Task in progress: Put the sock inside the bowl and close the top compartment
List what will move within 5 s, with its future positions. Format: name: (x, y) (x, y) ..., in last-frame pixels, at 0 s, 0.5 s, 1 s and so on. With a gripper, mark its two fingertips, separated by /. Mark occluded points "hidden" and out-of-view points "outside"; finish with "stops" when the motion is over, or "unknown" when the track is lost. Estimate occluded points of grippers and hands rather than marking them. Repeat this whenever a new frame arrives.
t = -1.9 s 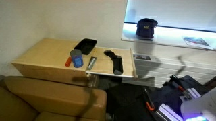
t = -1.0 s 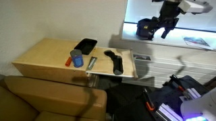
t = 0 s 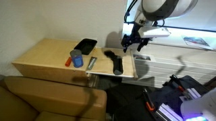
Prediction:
black sock: (116, 62) (116, 62) (116, 62) (116, 62) (116, 62) (116, 62) (115, 59) (111, 52) (107, 48) (102, 41) (96, 42)
gripper: (137, 50)/(125, 51) (133, 58)/(121, 60) (127, 58)/(115, 58) (125, 62)/(115, 63) (124, 66)/(113, 67) (123, 69)/(113, 70) (122, 69)/(118, 69) (108, 48)/(107, 48) (109, 49)/(108, 49) (99, 25)/(98, 24) (89, 23)/(88, 23)

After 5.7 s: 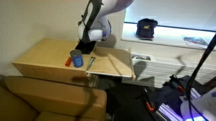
wooden drawer: (110, 63) (110, 63) (110, 63) (110, 63) (110, 63) (110, 63) (110, 63) (110, 63) (110, 63) (105, 62) (97, 61)
gripper: (88, 35)/(87, 35) (83, 38)/(79, 37) (89, 33)/(79, 32) (99, 22)/(88, 24) (129, 22)/(117, 26) (146, 40)/(133, 41) (158, 53)/(145, 53) (160, 60)/(149, 59) (145, 64)/(136, 60) (141, 64)/(133, 60) (127, 66)/(119, 62)

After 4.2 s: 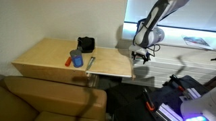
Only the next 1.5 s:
wooden drawer: (110, 63) (102, 61) (94, 60) (88, 59)
gripper: (143, 63)/(135, 60) (136, 65)/(127, 61) (124, 67)/(116, 62) (114, 65)/(107, 59)

